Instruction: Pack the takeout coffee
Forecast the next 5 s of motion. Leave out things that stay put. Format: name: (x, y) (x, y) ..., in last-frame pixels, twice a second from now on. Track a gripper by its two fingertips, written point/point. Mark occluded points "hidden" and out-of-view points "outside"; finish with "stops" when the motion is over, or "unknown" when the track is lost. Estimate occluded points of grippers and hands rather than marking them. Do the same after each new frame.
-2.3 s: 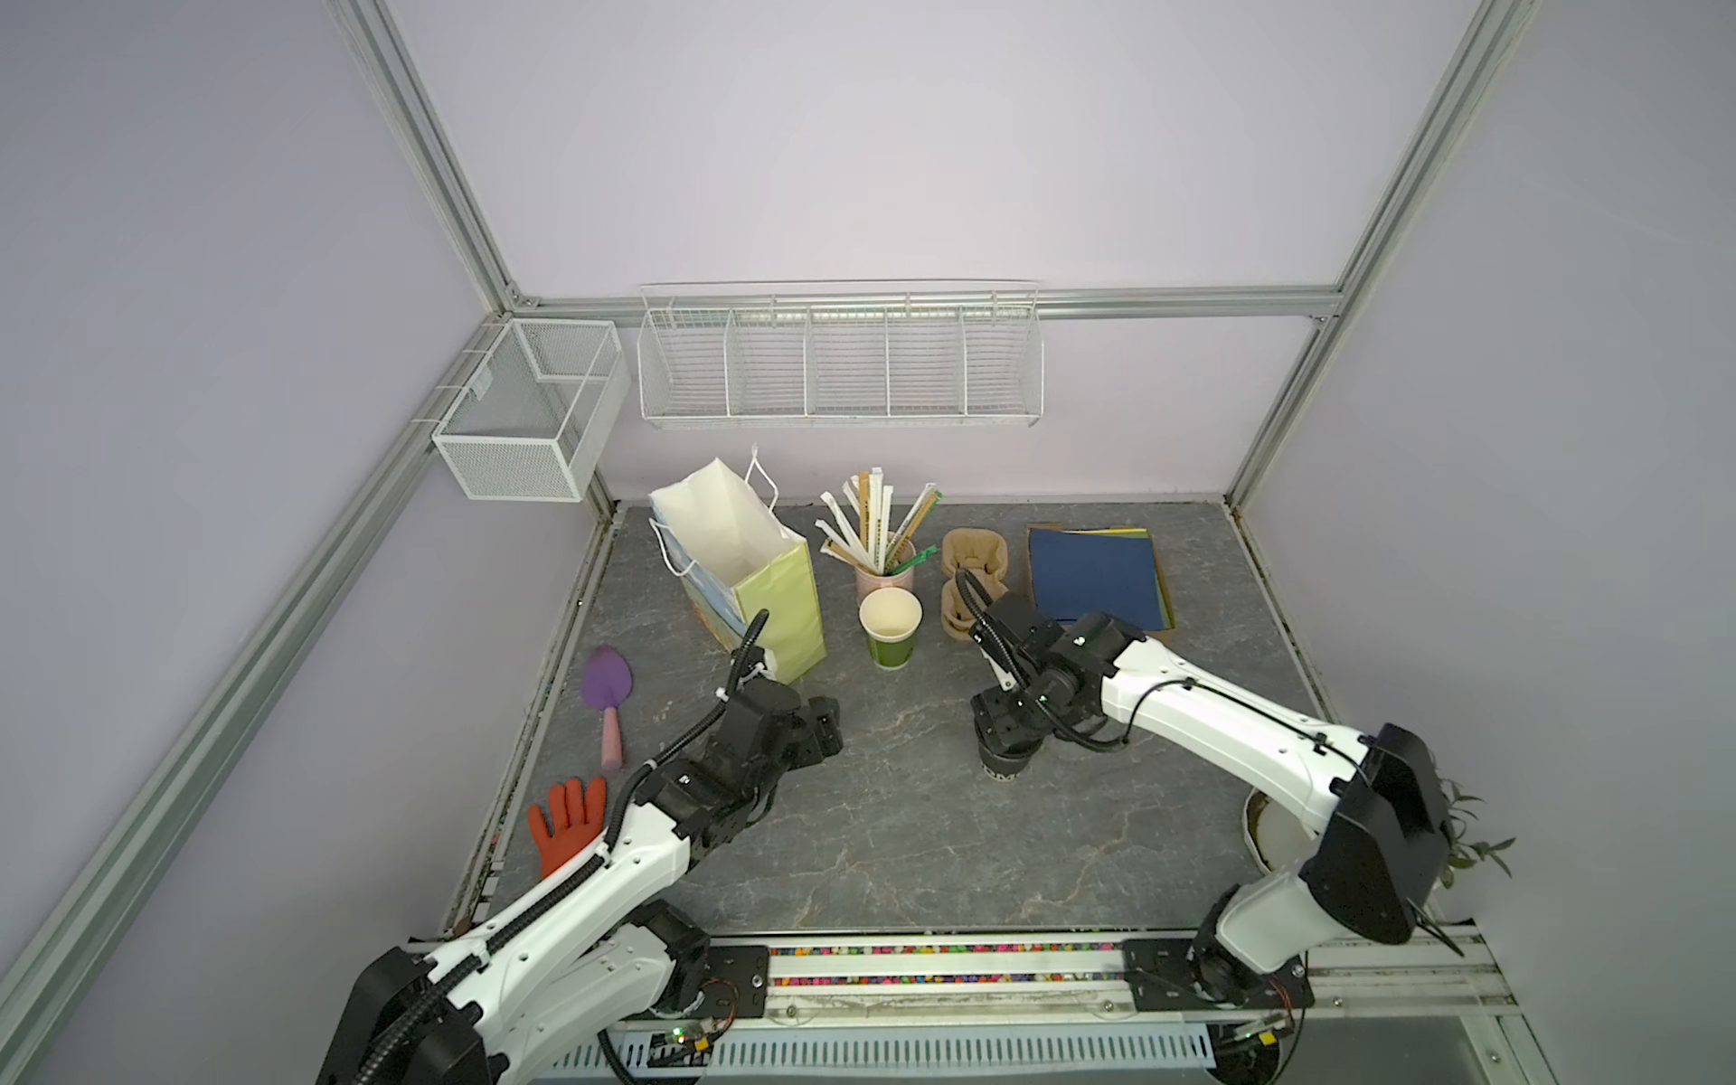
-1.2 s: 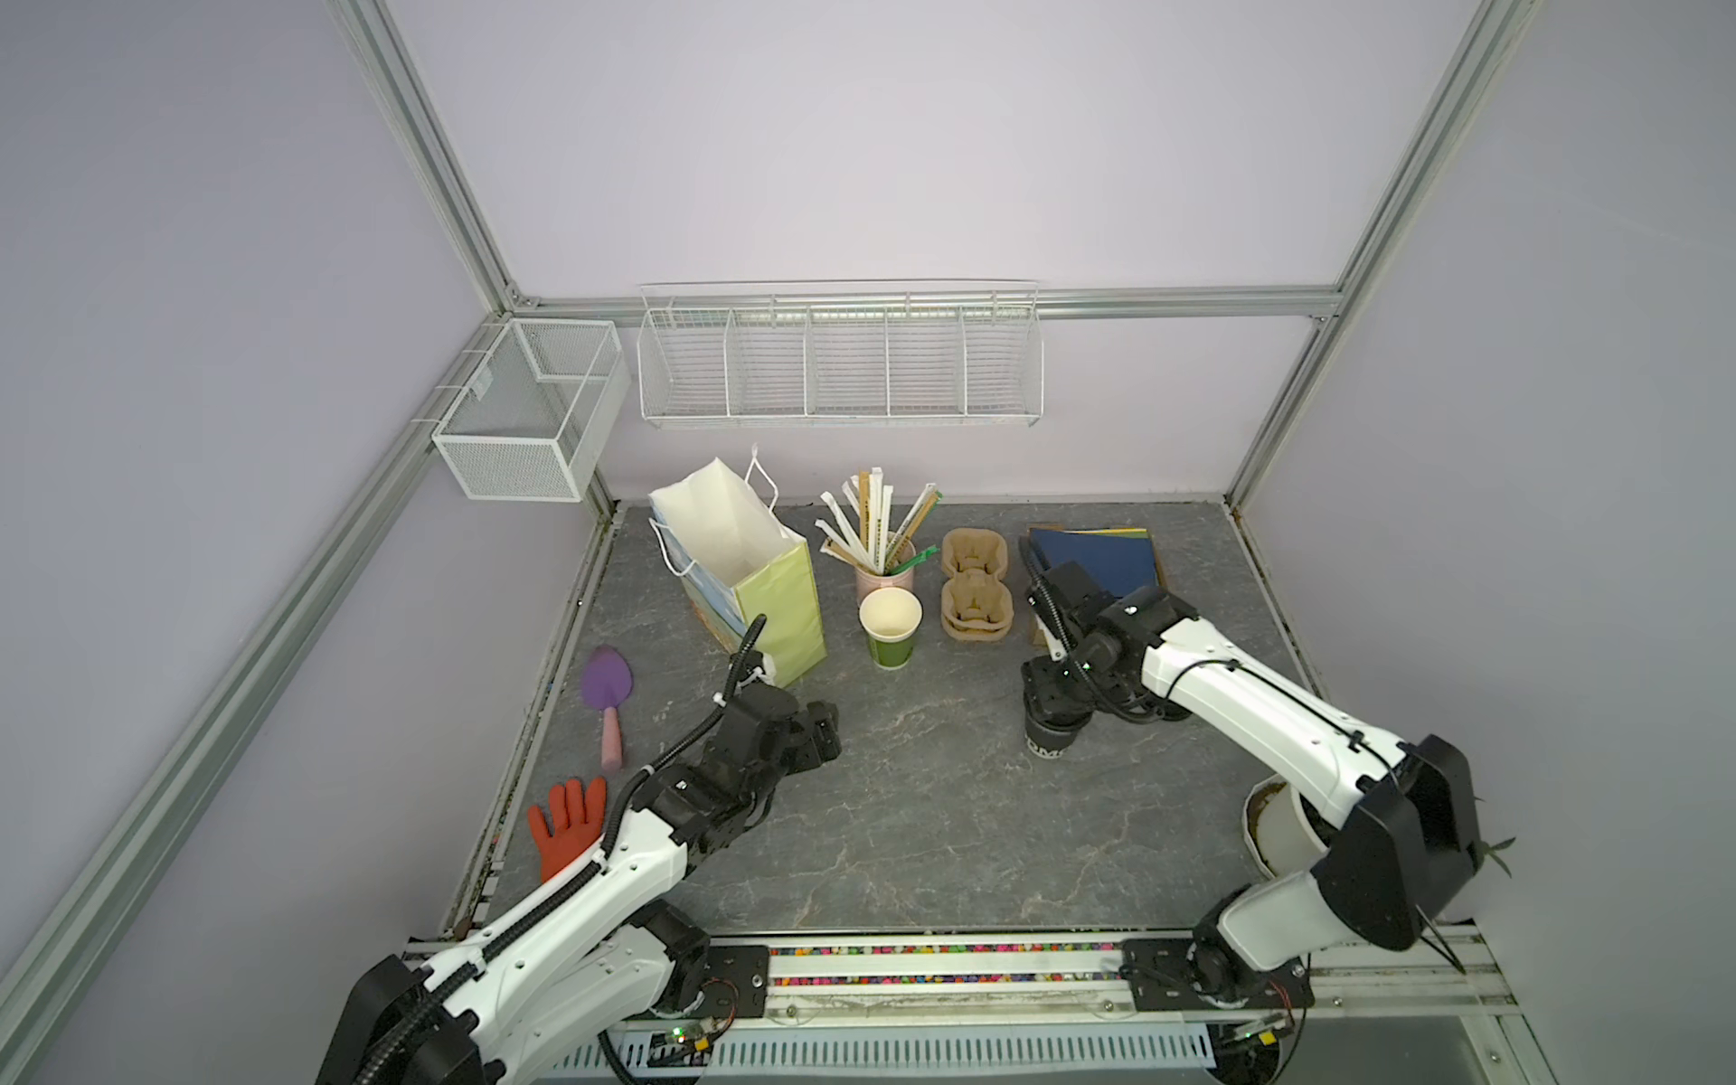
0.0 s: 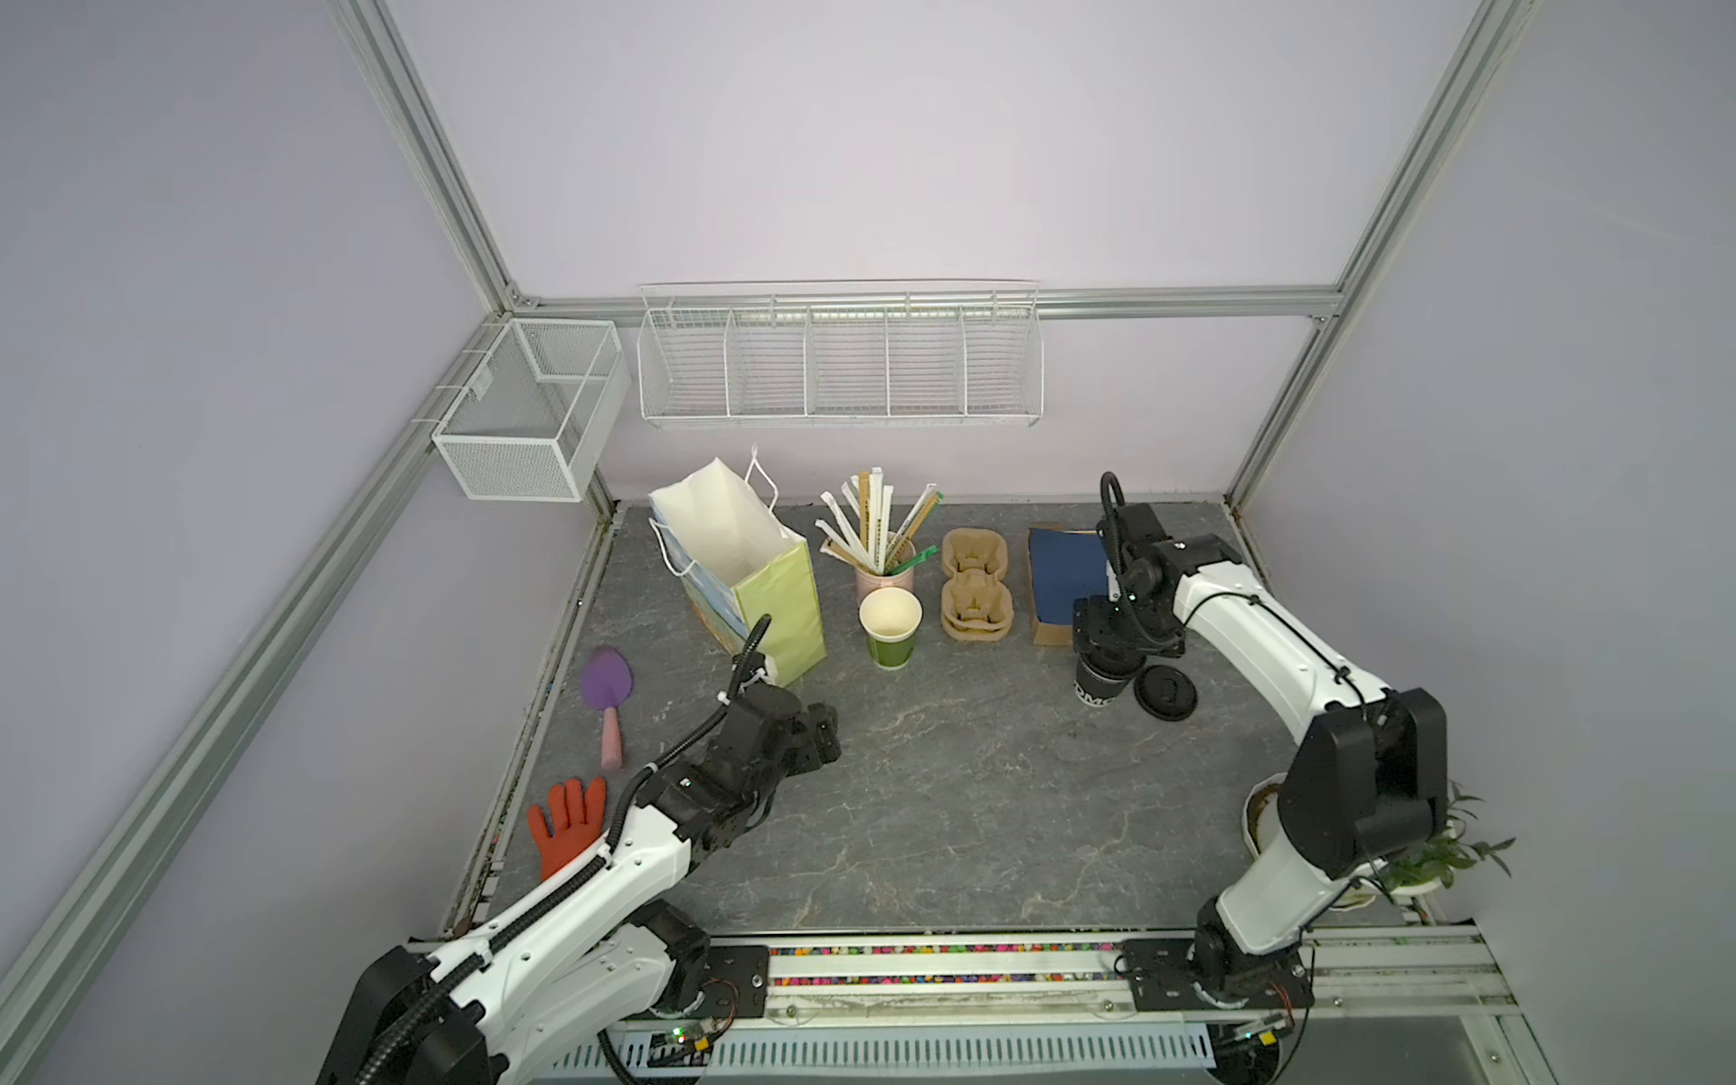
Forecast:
right gripper: (1074, 646)/(1139, 654) (1033, 575)/(1069, 599) (955, 570)/(979, 591) (955, 565)/(977, 585) stops

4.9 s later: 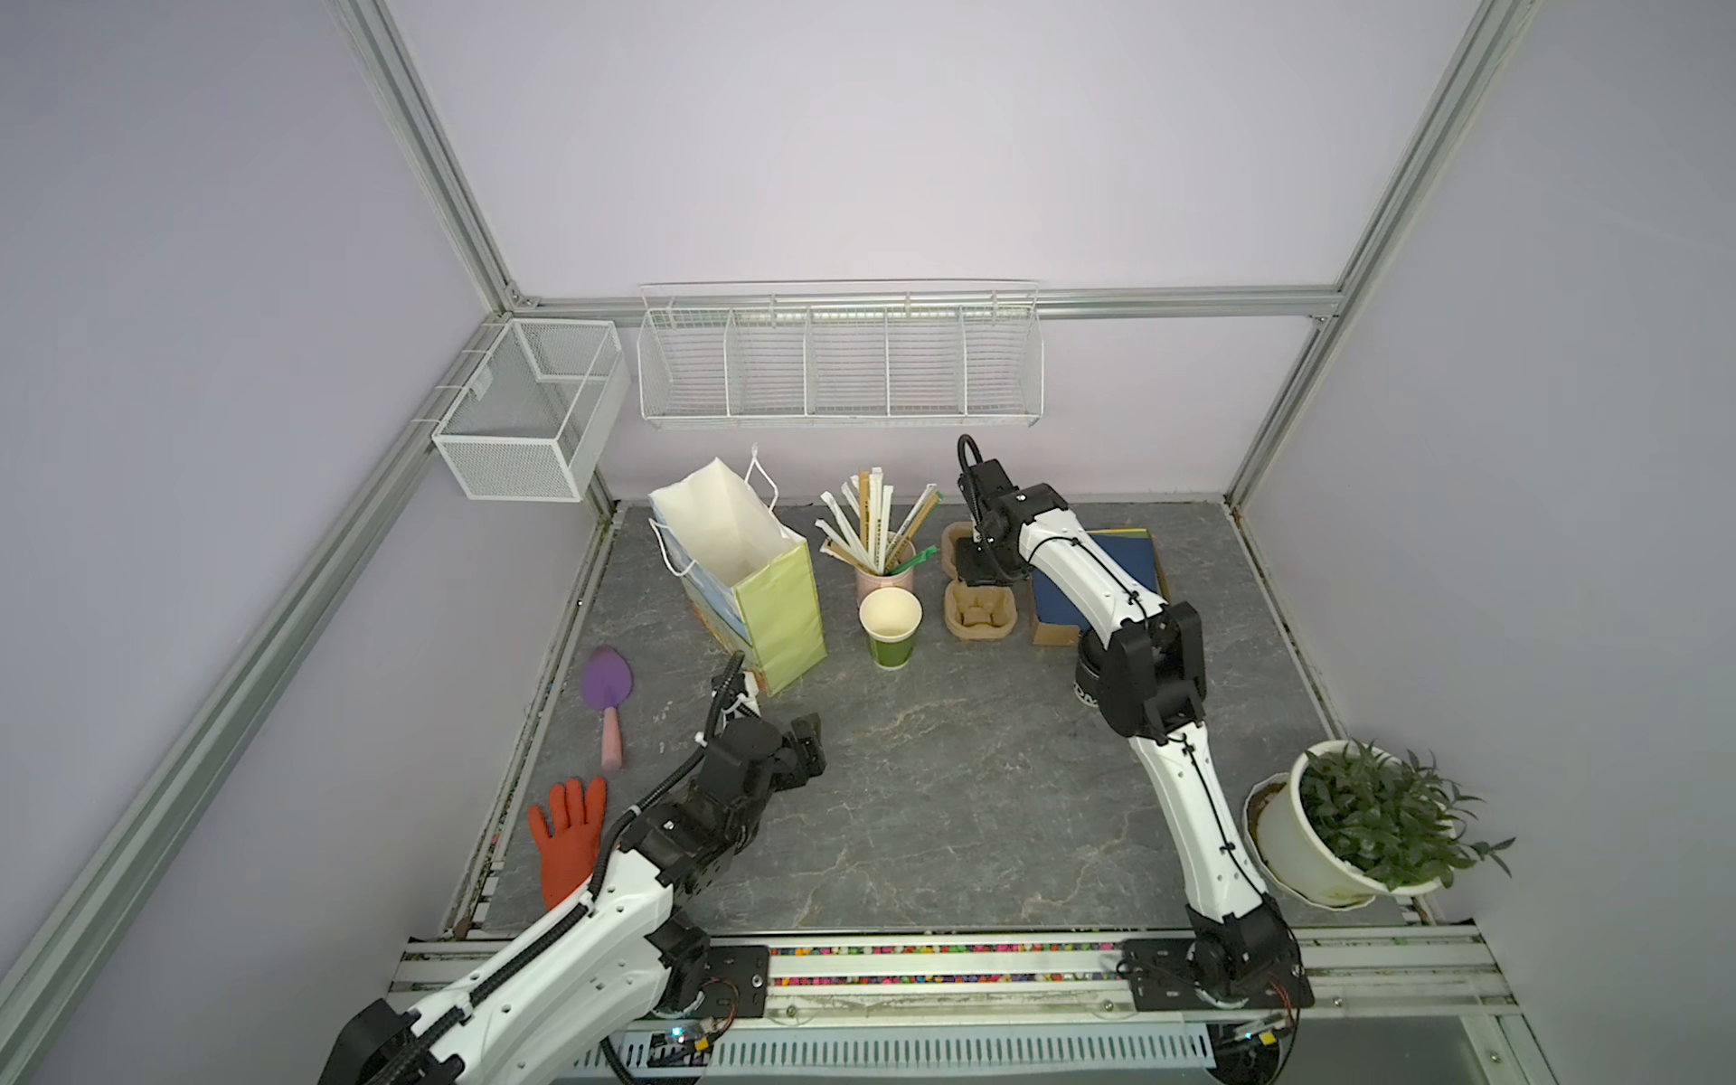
brown pulp cup carrier: (979, 578) (982, 560) (1007, 608) (1044, 686) (1049, 721) (1052, 734) stops
left gripper: (814, 719)/(822, 765) (814, 719)/(822, 765) (815, 719)/(822, 765) (816, 719)/(822, 765) (808, 672)/(816, 720) (742, 591)/(758, 634) (699, 539)/(720, 576) (678, 521)/(705, 561) (671, 517)/(701, 559) (674, 540)/(703, 577) (680, 582)/(703, 617)
right gripper: (963, 572)/(971, 580) (966, 560)/(974, 568) (997, 608)/(1004, 618) (1036, 689)/(1042, 700) (1034, 719)/(1039, 730) (1032, 715)/(1039, 740) (1017, 687)/(1031, 725) (987, 657)/(1008, 697) (907, 591)/(933, 629) (825, 542)/(851, 576) (807, 541)/(830, 575)

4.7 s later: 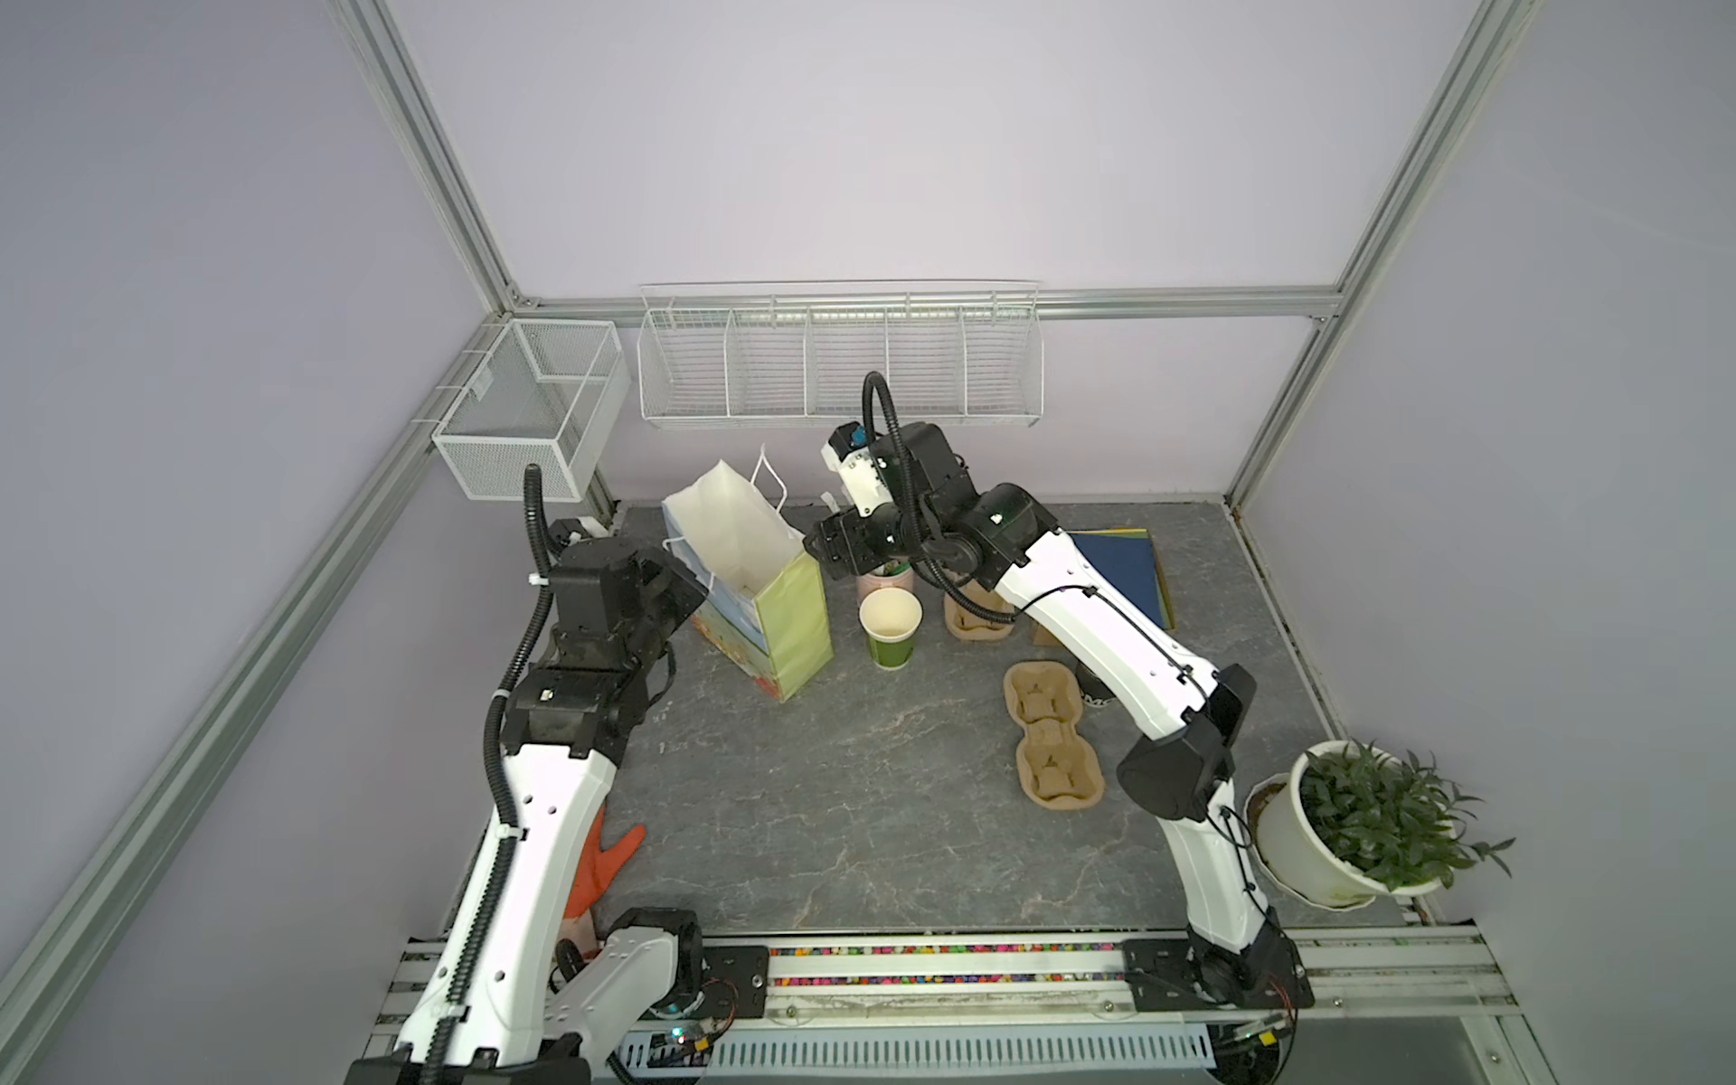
green and blue paper bag: (749, 580) (759, 611) (765, 621) (767, 626) (774, 630) (805, 641) (885, 675) (948, 705) (967, 703) stops
left gripper: (675, 556)/(703, 591) (683, 599)/(703, 635) (683, 620)/(703, 658) (683, 629)/(703, 667) (663, 621)/(690, 663) (645, 616)/(676, 660) (645, 610)/(673, 657) (664, 600)/(687, 648) (680, 602)/(699, 648) (683, 602)/(702, 648) (696, 612)/(710, 656)
right gripper: (806, 540)/(830, 572) (808, 542)/(830, 577) (798, 568)/(822, 601) (805, 580)/(824, 610) (814, 585)/(829, 609) (856, 599)/(869, 619) (958, 643)/(968, 667) (1015, 693)/(1023, 717) (1015, 697)/(1023, 721) (994, 664)/(1015, 714) (1104, 680)/(1121, 734)

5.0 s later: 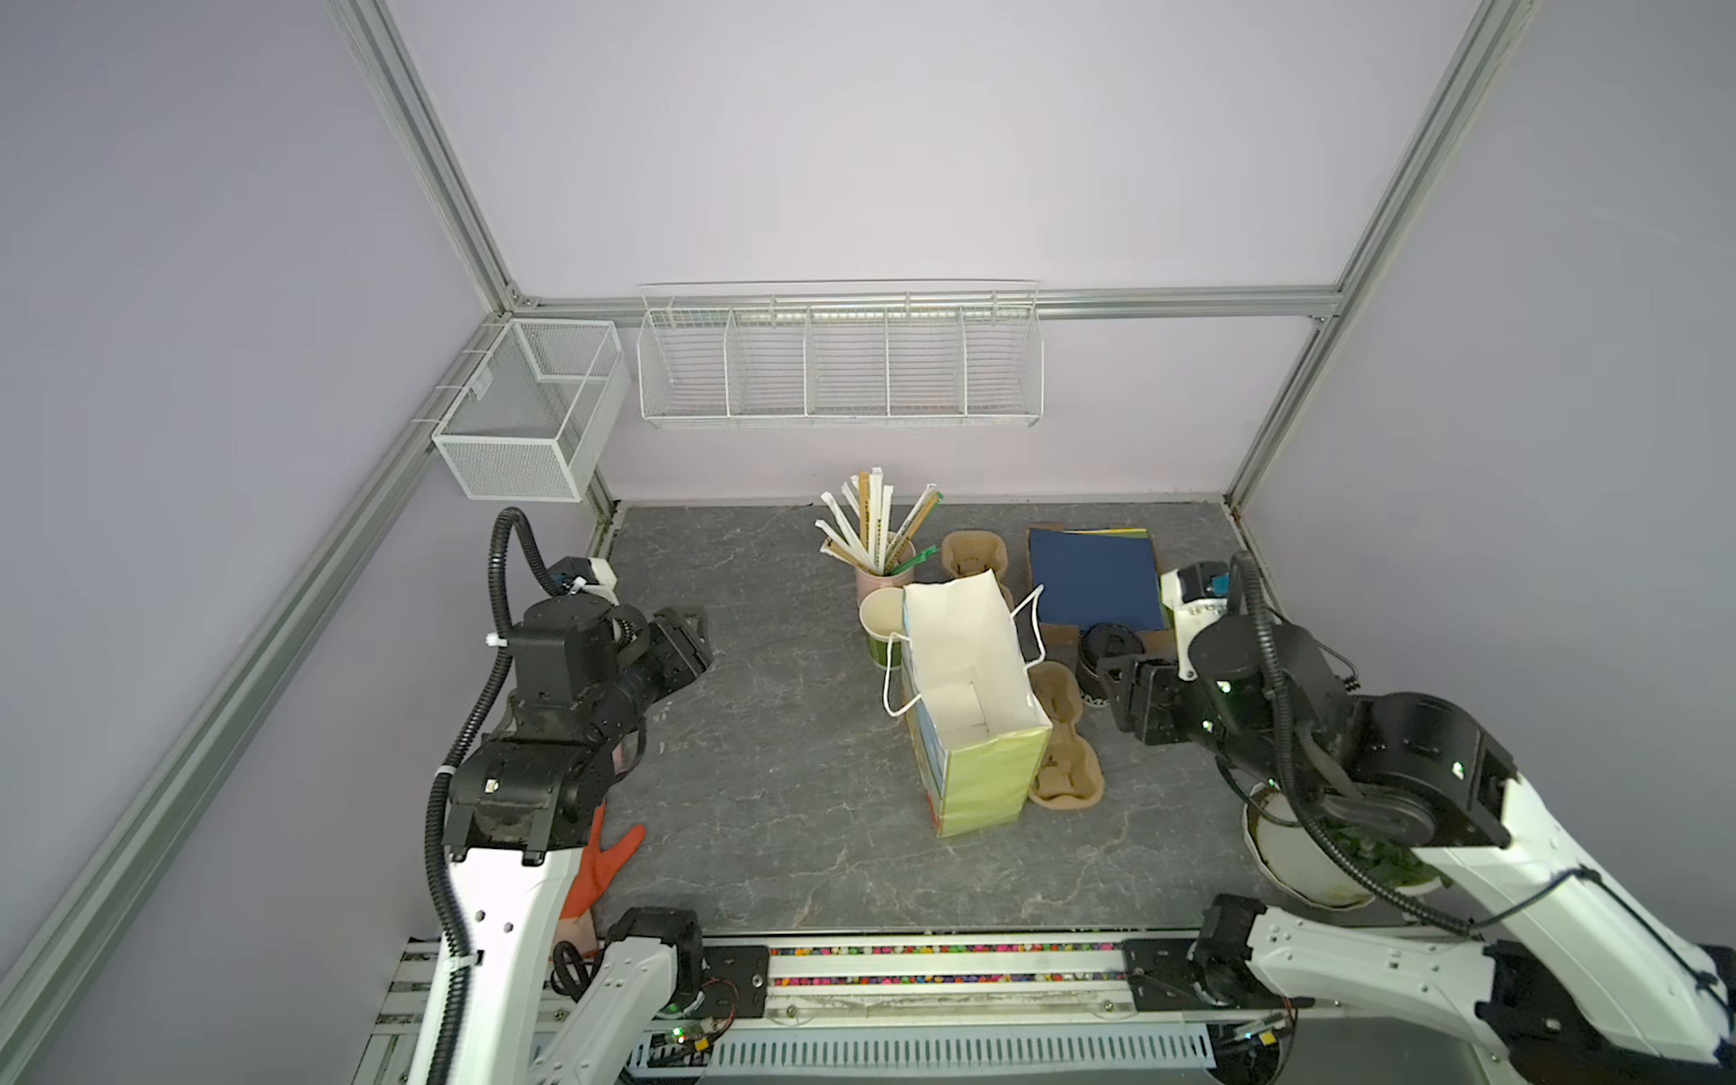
brown pulp cup carrier: (1052, 735) (1052, 735) (1052, 735) (1052, 735) (1052, 735) (1052, 735) (1052, 735) (1055, 735) (1080, 713) (1120, 673) (1099, 602)
left gripper: (697, 613)/(711, 656) (708, 640)/(719, 684) stops
right gripper: (1112, 681)/(1128, 735) (1082, 705)/(1090, 751) (1044, 694)/(1055, 730) (1040, 707)/(1051, 738) (1039, 714)/(1050, 742) (1039, 716)/(1050, 738) (1041, 723)/(1050, 738) (1044, 724)/(1050, 736) (1067, 705)/(1072, 716) (1109, 670)/(1115, 681) (1090, 602)/(1096, 613)

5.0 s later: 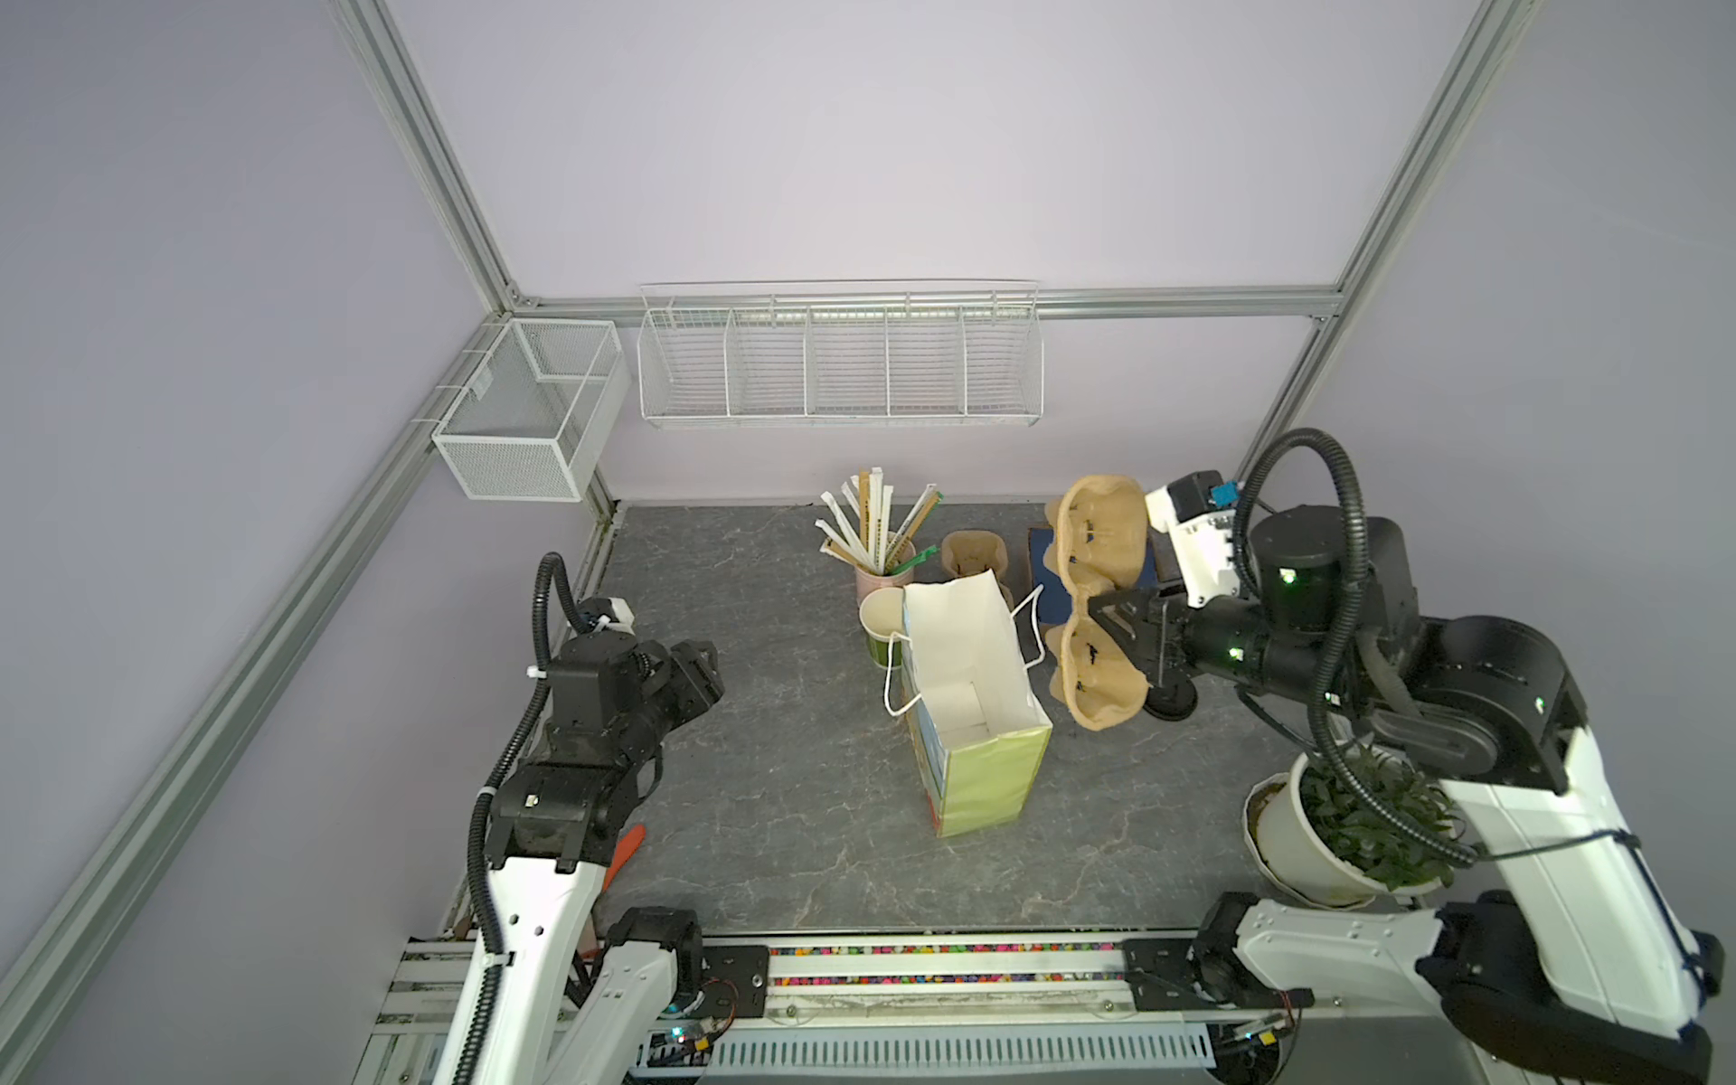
brown pulp cup carrier: (1099, 602) (963, 583) (963, 621) (965, 636) (962, 629) (962, 631) (972, 642) (978, 653) (978, 663) (976, 680) (975, 693)
right gripper: (1090, 602)/(1096, 613) (952, 583)/(958, 597) (949, 618)/(955, 632) (949, 630)/(954, 644) (946, 624)/(952, 638) (945, 629)/(951, 642) (954, 640)/(959, 653) (958, 650)/(964, 664) (956, 662)/(962, 675) (954, 679)/(960, 692) (952, 689)/(958, 703)

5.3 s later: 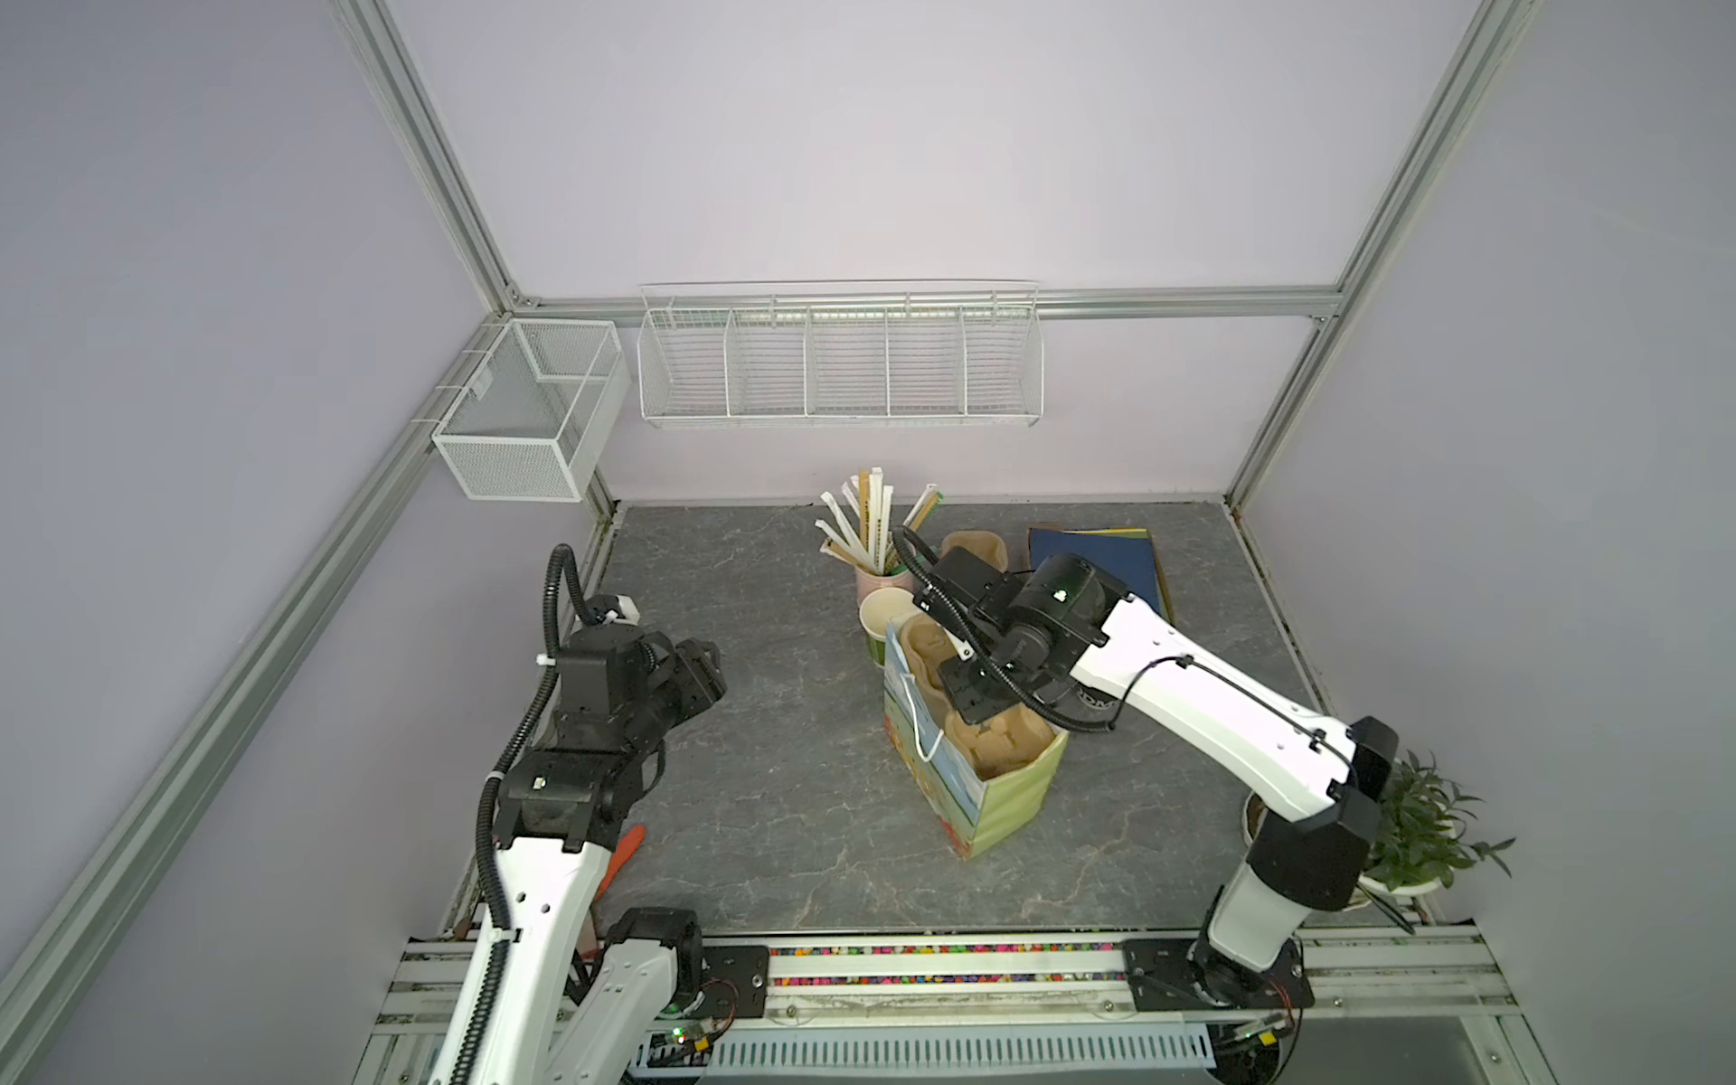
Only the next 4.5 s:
brown pulp cup carrier: (976, 697) (976, 701) (976, 705) (971, 719) (968, 727) (967, 737) (965, 749) stops
right gripper: (952, 692)/(958, 705) (950, 696)/(958, 709) (949, 700)/(958, 713) (944, 716)/(952, 730) (938, 727)/(947, 741) (938, 737)/(947, 751) (937, 749)/(946, 762) (929, 748)/(940, 766) (913, 726)/(932, 755) (901, 708)/(925, 746)

